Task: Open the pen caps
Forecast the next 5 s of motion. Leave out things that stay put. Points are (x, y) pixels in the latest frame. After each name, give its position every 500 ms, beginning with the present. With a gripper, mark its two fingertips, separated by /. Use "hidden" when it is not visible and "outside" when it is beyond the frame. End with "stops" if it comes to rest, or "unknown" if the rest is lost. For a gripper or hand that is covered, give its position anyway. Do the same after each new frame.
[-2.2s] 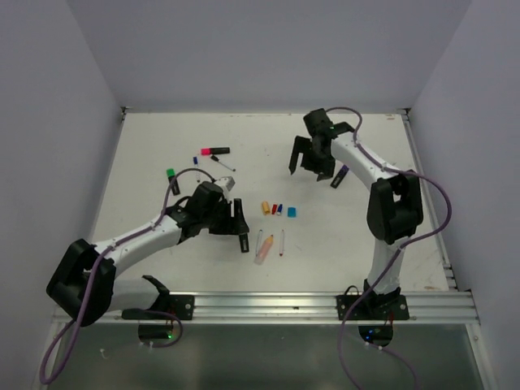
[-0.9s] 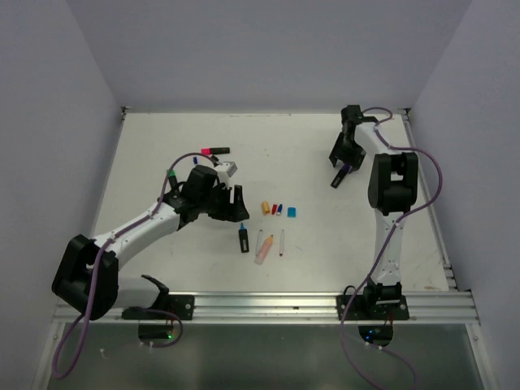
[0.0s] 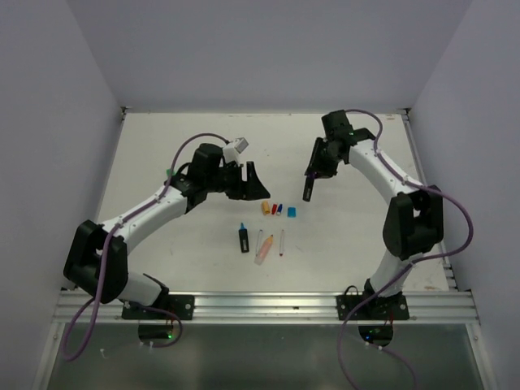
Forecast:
black highlighter with purple tip: (309, 187) (297, 201) (295, 202) (291, 201) (286, 200) (283, 200) (281, 199) (278, 196) (276, 184) (252, 196) (229, 224)
purple highlighter cap: (310, 175) (299, 188) (297, 189) (294, 188) (291, 187) (288, 185) (285, 184) (281, 181) (279, 169) (293, 177) (306, 197)
robot's left gripper: (256, 194)/(269, 195) (270, 197)/(285, 198) (271, 193)/(288, 193) (281, 201)/(296, 202) (290, 203)/(292, 203) (287, 205)/(289, 205) (285, 201)/(287, 201) (285, 200)/(286, 200) (280, 191)/(281, 190) (262, 202)/(265, 202) (227, 233)/(230, 233)
robot's right gripper: (308, 174)/(314, 176) (295, 184)/(302, 187) (292, 187)/(299, 189) (290, 184)/(297, 188) (287, 180)/(293, 183) (284, 181)/(291, 184) (280, 181)/(287, 184) (276, 181)/(283, 183) (270, 170)/(275, 172) (282, 179)/(289, 180) (307, 198)/(313, 198)

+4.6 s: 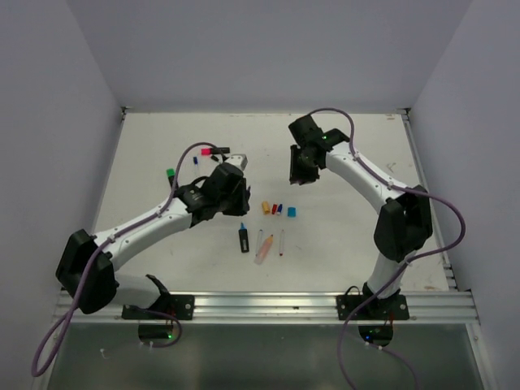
black highlighter with purple tip: (245, 200) (225, 231) (228, 240) (230, 244) stops
purple highlighter cap: (296, 180) (309, 201) (308, 210) (308, 210) stops
thin white pen with black tip: (225, 165) (225, 165) (225, 165) (225, 165) (225, 165) (225, 165) (225, 165) (225, 165) (225, 165) (216, 169) (213, 187)
small black pen cap: (214, 158) (214, 158) (214, 158) (214, 158) (214, 158) (214, 158) (214, 158) (214, 158) (214, 158) (213, 160) (210, 176)
robot's left gripper: (246, 207)/(249, 208) (224, 239)/(227, 239) (227, 245)/(231, 245) (224, 247)/(236, 247) (222, 225)/(241, 225) (214, 168)/(233, 165) (213, 150)/(228, 146) (216, 159)/(228, 156) (213, 162)/(224, 159) (212, 160)/(214, 159) (209, 178)/(211, 177)
robot's right gripper: (293, 182)/(300, 183) (306, 203)/(313, 203) (304, 212)/(310, 212) (300, 213)/(313, 213) (296, 201)/(313, 202) (294, 194)/(313, 195) (290, 190)/(308, 191) (289, 193)/(307, 194) (289, 193)/(307, 194) (289, 194)/(308, 194) (287, 198)/(305, 198)

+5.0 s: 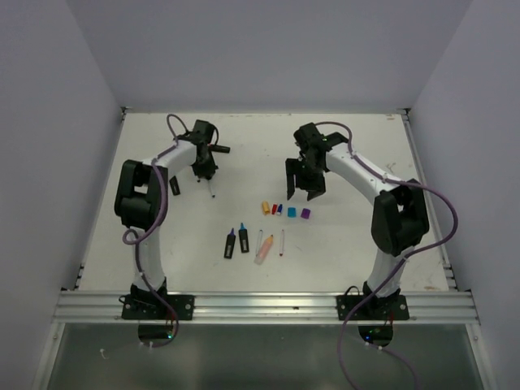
thin white pen with black tip: (211, 187) (235, 193) (240, 197) (248, 199) (257, 214) (283, 220) (299, 237) (298, 242) stops
small black pen cap: (208, 176) (235, 178) (239, 183) (242, 181) (233, 186) (234, 193) (241, 196) (244, 199) stops
robot's left gripper: (209, 176)/(211, 176) (234, 177)/(236, 176) (240, 182)/(242, 181) (243, 175)/(245, 174) (233, 184)/(235, 183) (232, 189)/(234, 188) (242, 193)/(244, 192) (242, 198)/(248, 197) (232, 192)/(248, 189) (214, 140)/(232, 133) (224, 135)/(239, 129)
robot's right gripper: (288, 198)/(307, 199) (244, 203)/(257, 206) (236, 196)/(239, 198) (247, 192)/(248, 192) (254, 218)/(255, 218) (275, 217)/(277, 217) (299, 241)/(301, 241) (293, 245)/(295, 245) (286, 244)/(297, 242) (274, 217)/(292, 214) (281, 220)/(298, 218)

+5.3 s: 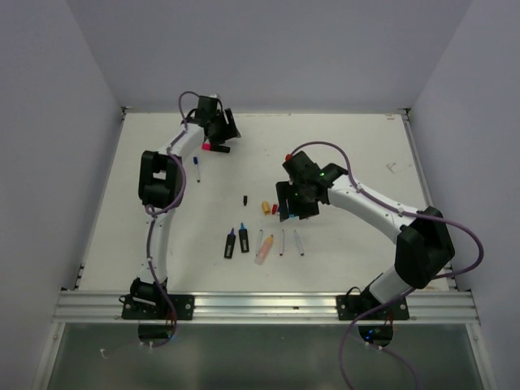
black highlighter with pink tip: (218, 148) (212, 152) (210, 154) (210, 154) (210, 154) (211, 155) (213, 160) (225, 175) (230, 192) (232, 195) (233, 197)
pink highlighter cap: (206, 146) hidden hidden (213, 144) hidden hidden hidden (230, 162) (235, 179) (238, 181) (238, 183)
robot's left gripper: (226, 141)/(240, 136) (219, 157)/(232, 153) (207, 147)/(224, 145) (201, 147)/(219, 147) (205, 154)/(216, 154) (208, 156)/(213, 156) (210, 161)/(215, 161) (224, 181)/(230, 181) (228, 193)/(234, 194) (230, 196)/(236, 196) (231, 198)/(237, 198)
robot's right gripper: (281, 219)/(299, 217) (283, 222)/(301, 220) (284, 224)/(301, 222) (284, 223)/(302, 223) (285, 223)/(302, 223) (285, 223)/(303, 223) (284, 218)/(301, 217) (270, 204)/(288, 204) (255, 180)/(273, 186) (242, 175)/(255, 183) (236, 183)/(242, 187)

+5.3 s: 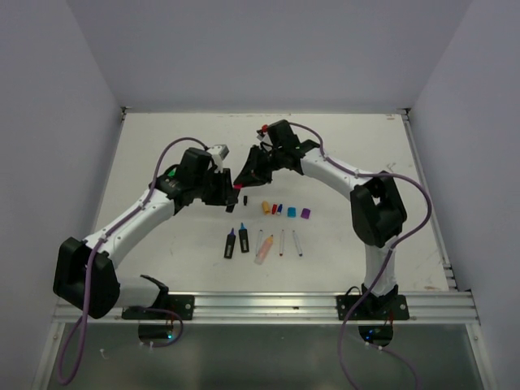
black highlighter with pink tip: (233, 199) (237, 204) (238, 199) (235, 194) (223, 195) (207, 217) (212, 231) (218, 237) stops
pink highlighter cap: (238, 185) hidden (242, 184) (240, 178) (243, 172) (269, 188) (258, 198) (253, 205) (248, 208) stops
robot's left gripper: (230, 200)/(238, 200) (240, 203)/(251, 205) (249, 202)/(252, 203) (247, 201)/(250, 201) (231, 195)/(235, 195) (210, 222)/(213, 222) (217, 241)/(219, 240) (217, 239)/(230, 237) (211, 198)/(229, 196) (192, 161)/(207, 158) (196, 166)/(204, 166)
robot's right gripper: (236, 184)/(238, 186) (237, 188)/(239, 190) (240, 180)/(241, 181) (240, 177)/(241, 178) (234, 169)/(238, 169) (270, 186)/(273, 187) (257, 199)/(261, 200) (254, 204)/(257, 204) (247, 196)/(260, 197) (256, 190)/(270, 190) (270, 195)/(284, 196)

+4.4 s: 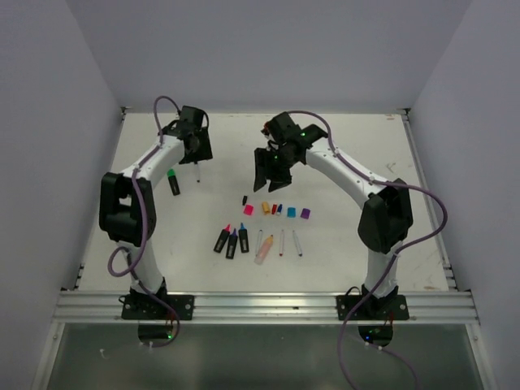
thin white pen with blue cap: (197, 169) (197, 169) (200, 168) (206, 176) (222, 195) (228, 205) (228, 206) (229, 209) (230, 211) (231, 213) (228, 195)
robot's left gripper: (191, 161)/(207, 158) (196, 166)/(204, 165) (197, 171)/(202, 171) (200, 176)/(200, 176) (230, 197)/(230, 197) (230, 205)/(230, 205) (229, 207)/(229, 207) (229, 210)/(229, 210) (223, 214)/(237, 216) (234, 220)/(234, 220) (233, 205)/(233, 205)
robot's right gripper: (255, 190)/(269, 190) (269, 195)/(283, 196) (272, 195)/(285, 196) (273, 196)/(287, 197) (259, 186)/(276, 189) (236, 188)/(250, 192) (230, 191)/(243, 196) (230, 197)/(236, 200) (232, 199)/(234, 200) (232, 198)/(234, 199) (234, 183)/(236, 184)

